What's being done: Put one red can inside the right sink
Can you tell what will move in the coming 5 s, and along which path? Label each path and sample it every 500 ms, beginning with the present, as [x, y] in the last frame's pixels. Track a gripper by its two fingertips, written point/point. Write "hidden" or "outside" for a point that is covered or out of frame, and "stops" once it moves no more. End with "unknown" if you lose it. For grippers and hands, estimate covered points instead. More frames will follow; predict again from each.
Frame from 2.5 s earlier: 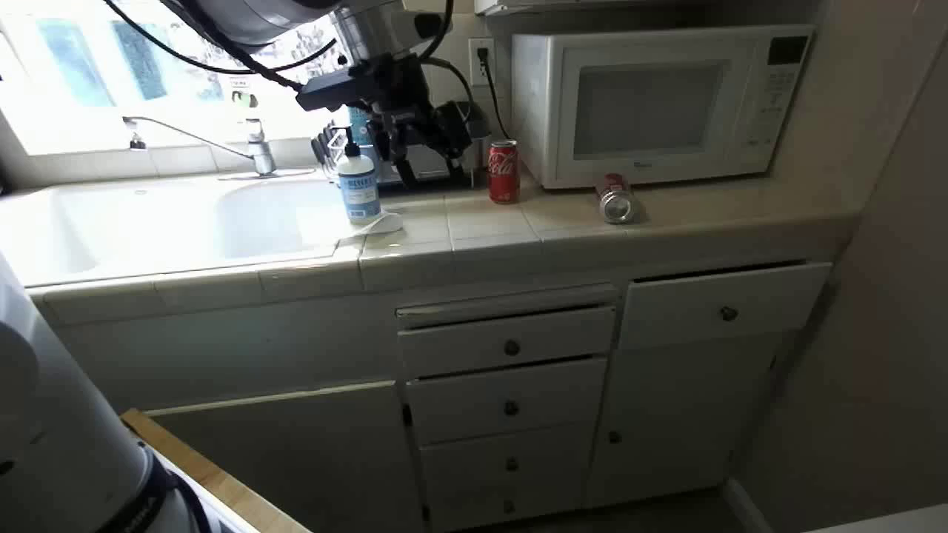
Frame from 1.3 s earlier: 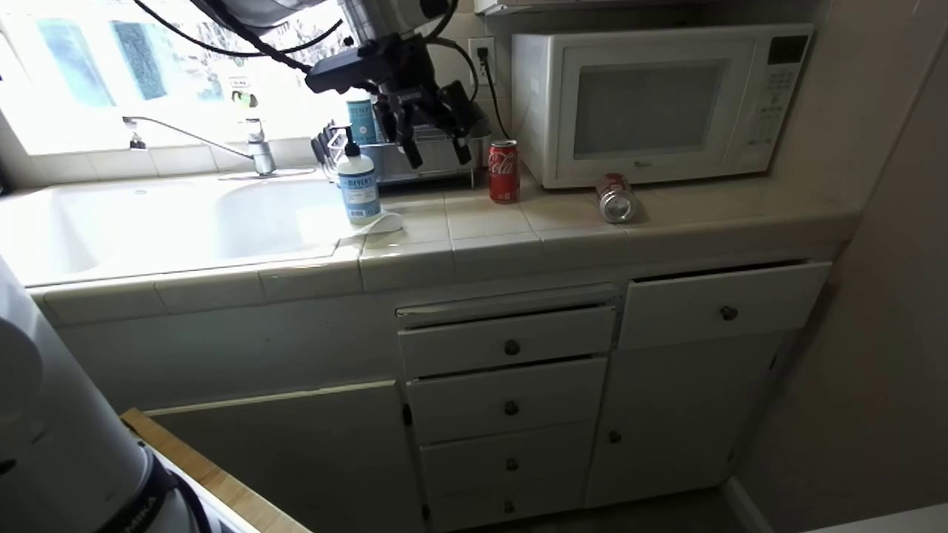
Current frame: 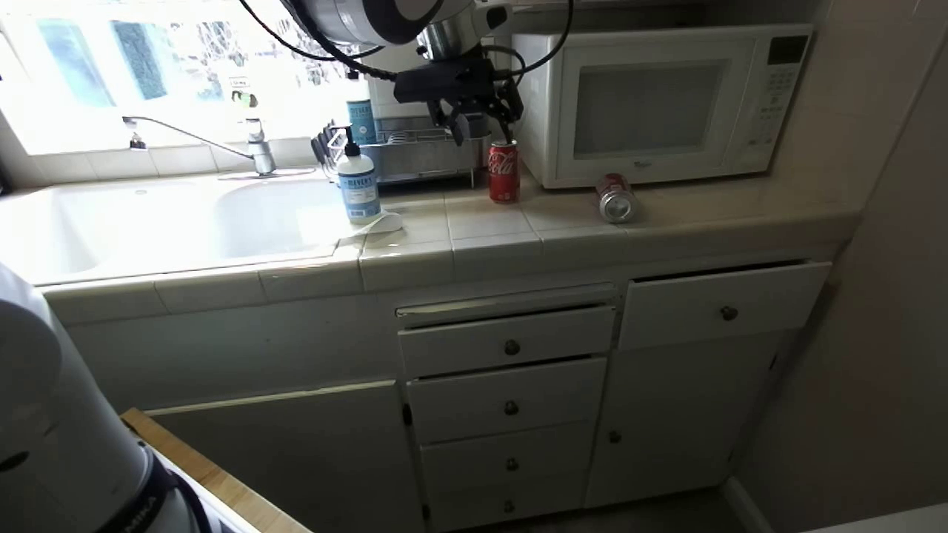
red Coca-Cola can: [504, 172] [504, 172] [504, 172] [504, 172] [504, 172] [503, 171] [502, 170] [501, 169] [495, 168] [481, 166] [456, 166]
gripper: [510, 141]/[464, 145] [513, 139]/[467, 144] [520, 144]/[476, 142] [524, 153]/[482, 148] [523, 157]/[482, 153] [522, 157]/[482, 153] [520, 159]/[485, 157] [516, 160]/[486, 159] [515, 157]/[485, 158] [499, 157]/[469, 155] [474, 158]/[443, 154]

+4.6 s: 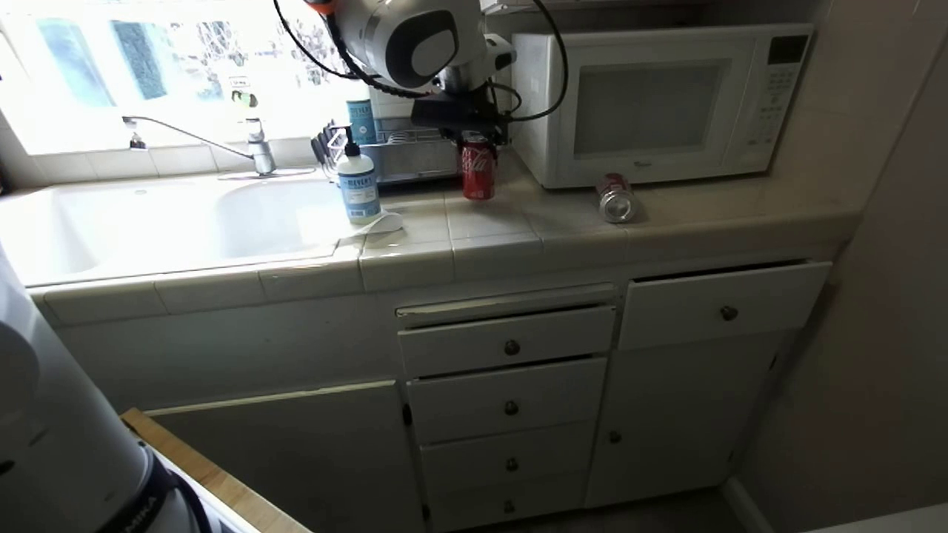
red Coca-Cola can: [478, 166] [451, 166] [415, 157] [337, 147] [277, 147] [277, 156] [281, 163] [278, 161] [268, 171] [274, 187] [272, 194]
gripper: [494, 158]/[464, 156] [469, 157]/[438, 153] [433, 142]/[400, 139] [357, 133]/[321, 129] [303, 136]/[261, 132] [298, 147]/[260, 145] [301, 152]/[265, 150] [300, 151]/[264, 149] [282, 164]/[247, 162] [295, 181]/[264, 178] [288, 189]/[260, 187]

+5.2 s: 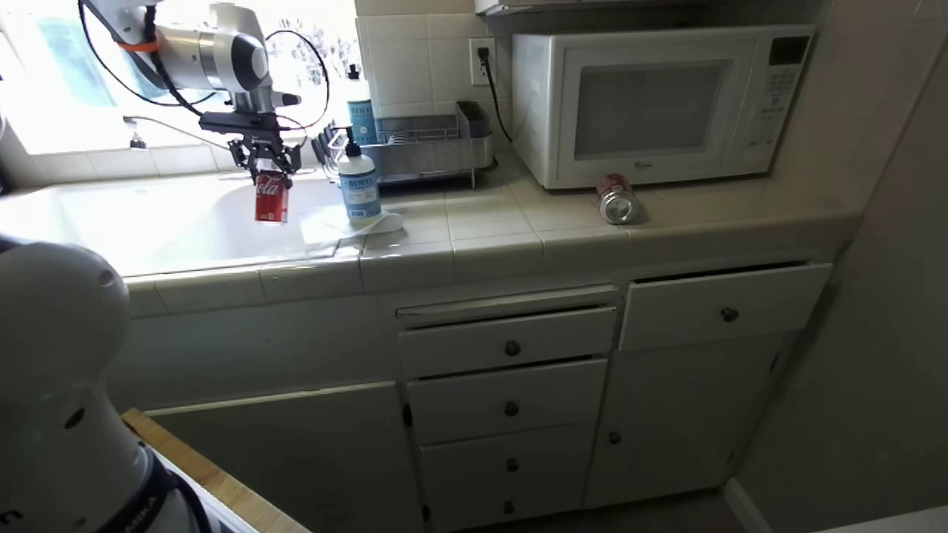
red Coca-Cola can: [271, 197] [282, 201] [295, 213] [305, 221] [314, 229] [312, 237] [311, 246] stops
gripper: [289, 189]/[261, 187] [300, 193]/[272, 193] [308, 202]/[281, 203] [322, 217]/[296, 221] [325, 223]/[300, 228] [325, 230]/[298, 235] [323, 230]/[288, 234] [297, 222]/[261, 223] [256, 202]/[218, 200] [181, 154]/[137, 159] [89, 88]/[36, 104]

